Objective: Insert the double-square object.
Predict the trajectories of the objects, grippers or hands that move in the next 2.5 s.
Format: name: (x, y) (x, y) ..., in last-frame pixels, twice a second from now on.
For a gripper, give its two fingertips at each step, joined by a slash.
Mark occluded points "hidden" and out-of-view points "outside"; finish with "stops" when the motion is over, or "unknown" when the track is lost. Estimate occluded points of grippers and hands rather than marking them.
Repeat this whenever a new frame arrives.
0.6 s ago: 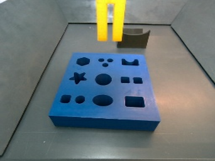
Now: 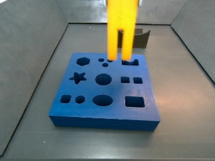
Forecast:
yellow double-square peg: (122, 23) (136, 35) (138, 43) (138, 49) (137, 54) (137, 58)
robot gripper: (105, 6)/(140, 7) (121, 20)/(156, 20) (124, 31)/(157, 32) (124, 37)/(156, 38) (124, 43)/(155, 44) (124, 47)/(154, 49)

